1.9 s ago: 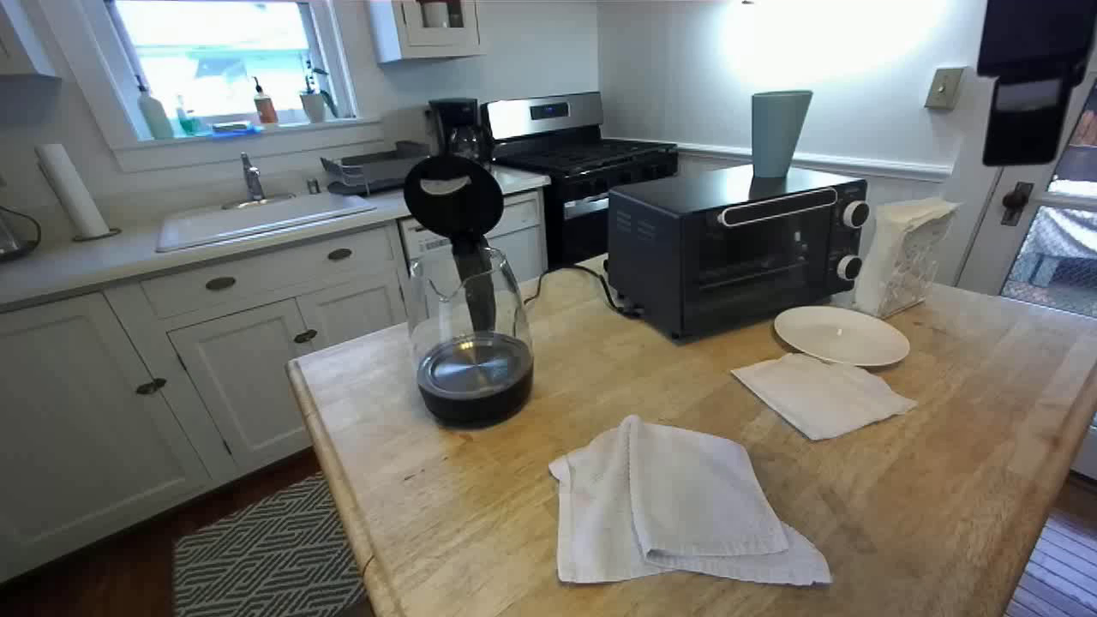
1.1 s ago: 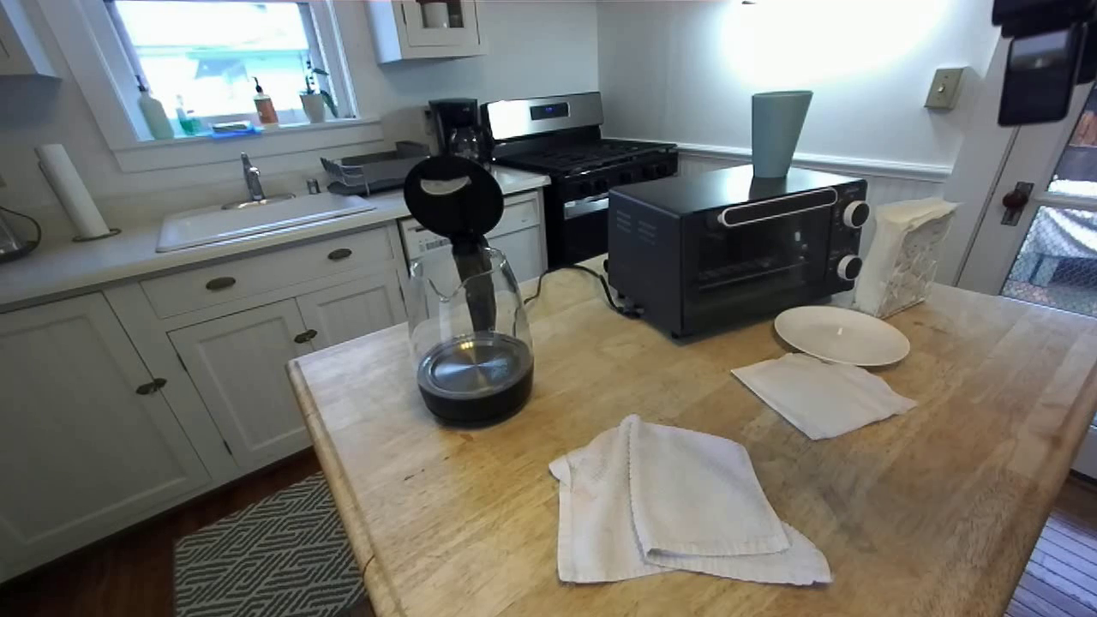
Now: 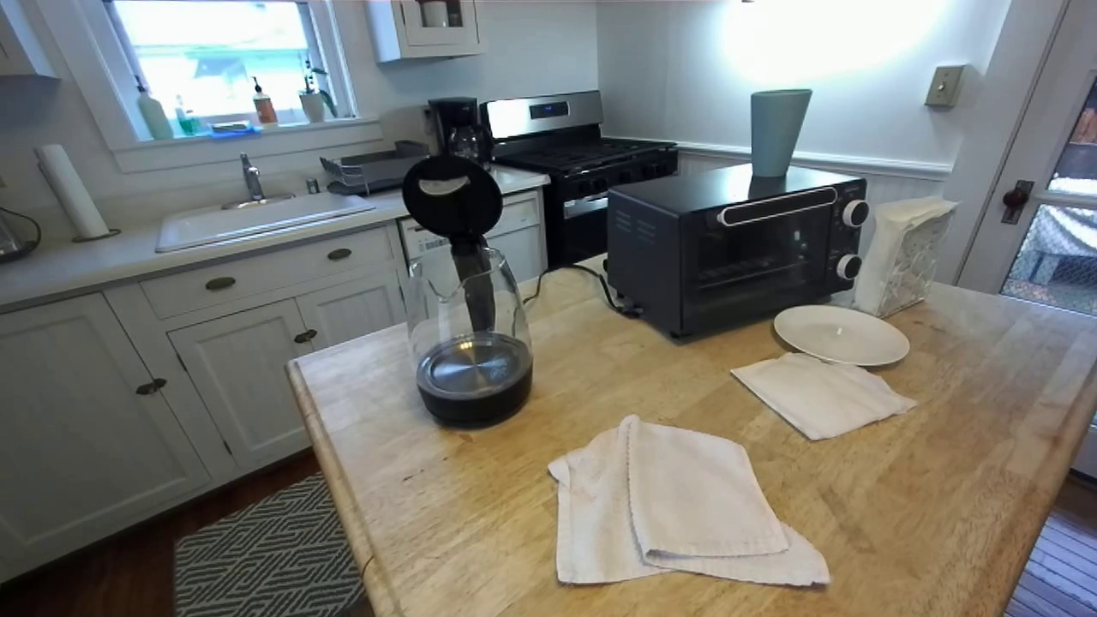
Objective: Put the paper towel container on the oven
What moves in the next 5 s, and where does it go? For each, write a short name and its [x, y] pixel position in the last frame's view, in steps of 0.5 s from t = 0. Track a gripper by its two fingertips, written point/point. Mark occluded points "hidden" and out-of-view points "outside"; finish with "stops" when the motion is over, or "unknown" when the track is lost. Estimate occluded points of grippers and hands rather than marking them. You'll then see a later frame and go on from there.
gripper: outside outside outside [1095, 171]/[1011, 142] [1050, 202]/[980, 174] [1045, 200]/[977, 172] [1013, 200]/[948, 173] [983, 216]/[919, 197] [976, 242]/[913, 224] [957, 265]/[896, 248] [940, 280]/[882, 265]

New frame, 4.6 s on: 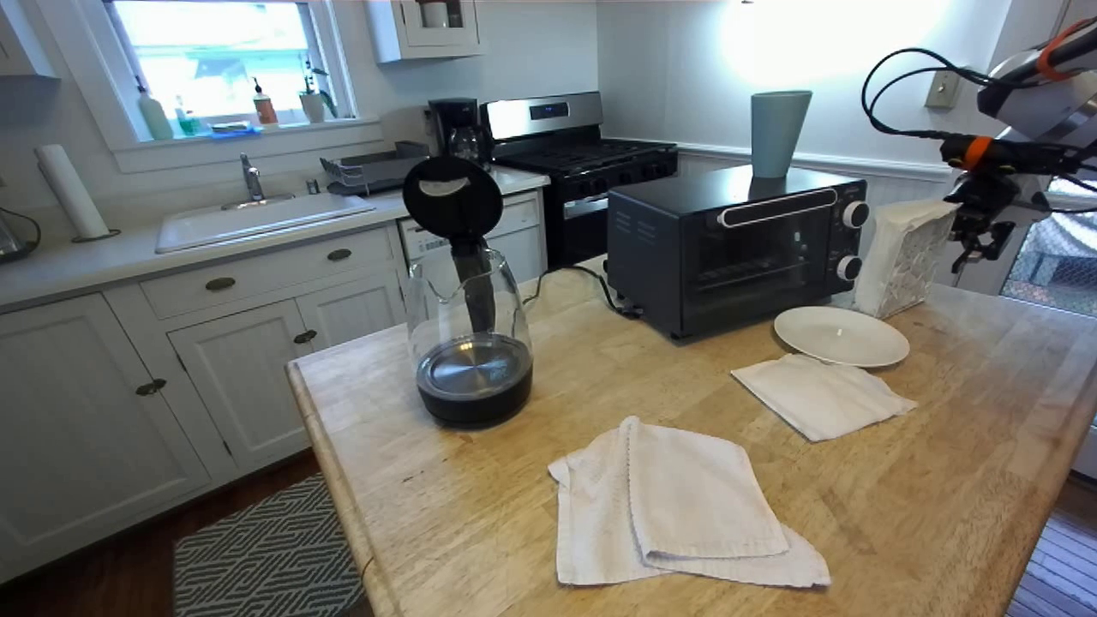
white floral napkin holder with napkins: [902, 257] [901, 258] [900, 259] [916, 248] [935, 236] [962, 209] [1001, 164] [1020, 125] [1016, 91] [972, 58] [953, 38]
gripper: [952, 269]/[892, 252] [938, 283]/[881, 267] [921, 287]/[886, 279] [920, 284]/[895, 278] [952, 268]/[925, 263] [967, 245]/[940, 239] [1007, 197]/[975, 194] [1047, 153]/[1006, 155] [1035, 120]/[991, 122] [981, 93]/[937, 93] [976, 19]/[926, 19]

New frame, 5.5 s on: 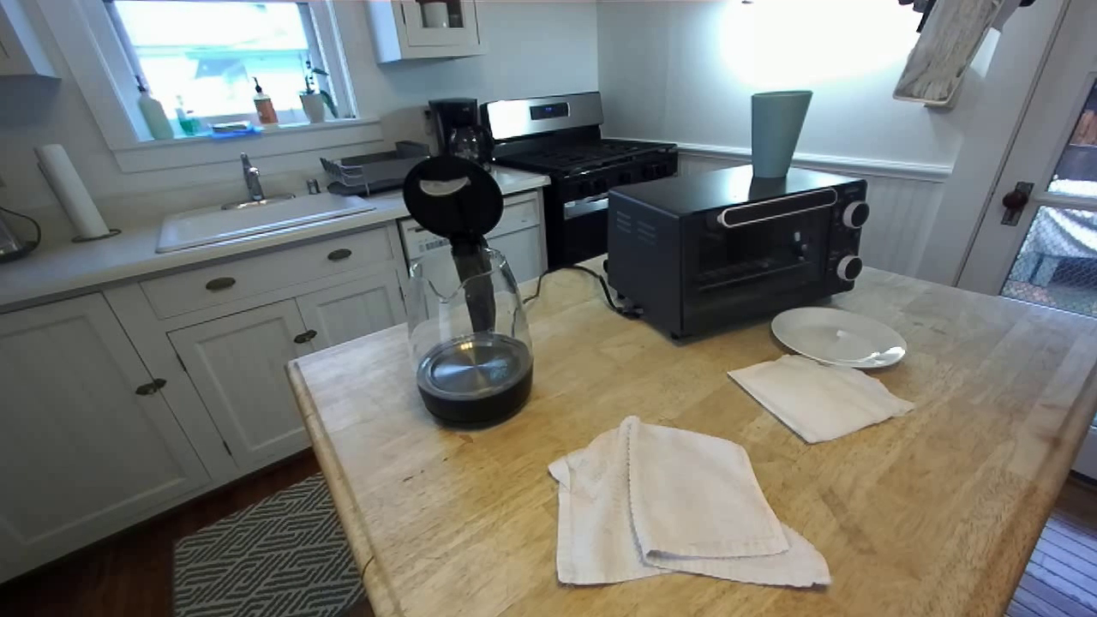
white floral napkin holder with napkins: [953, 27] [935, 29] [871, 40] [774, 34] [719, 40] [724, 31] [741, 45] [739, 86] [741, 102] stops
gripper: [980, 25]/[930, 24] [960, 24]/[912, 25] [888, 56]/[848, 58] [797, 62]/[769, 63] [743, 78]/[723, 78] [751, 63]/[730, 63] [775, 75]/[756, 76] [765, 124]/[747, 122] [767, 139]/[751, 136] stops

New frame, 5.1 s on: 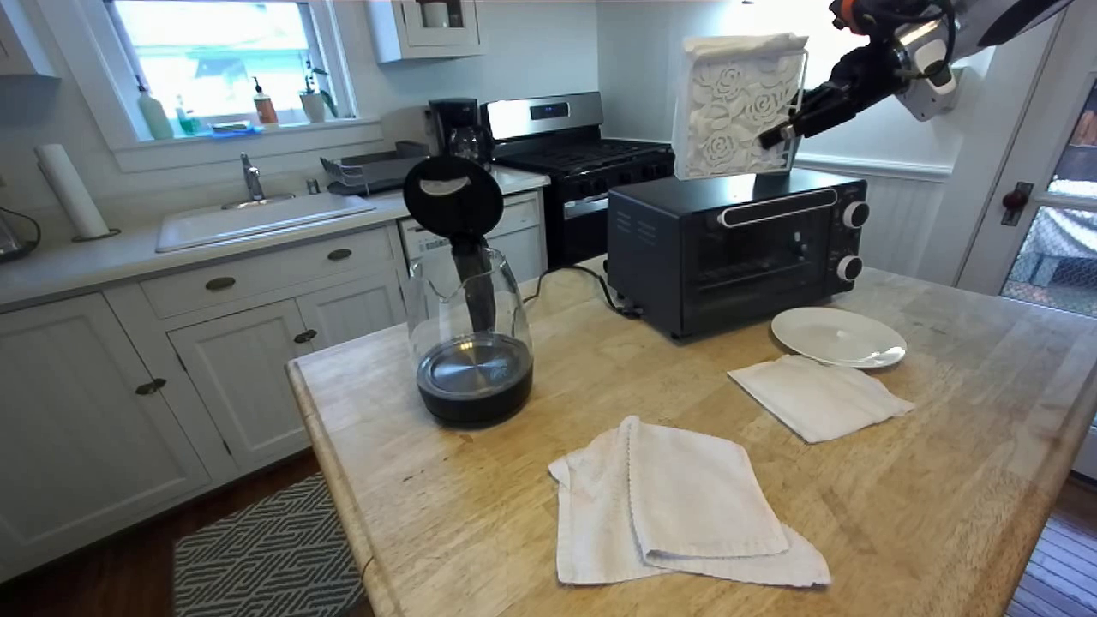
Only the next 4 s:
white floral napkin holder with napkins: [739, 106] [735, 116] [732, 130] stops
gripper: [763, 144]/[752, 139] [758, 153]/[748, 149] [758, 163]/[746, 158] [768, 153]/[747, 145] [776, 140]/[754, 134] [803, 140]/[781, 137] [879, 148]/[848, 146] [1040, 108]/[973, 110] outside

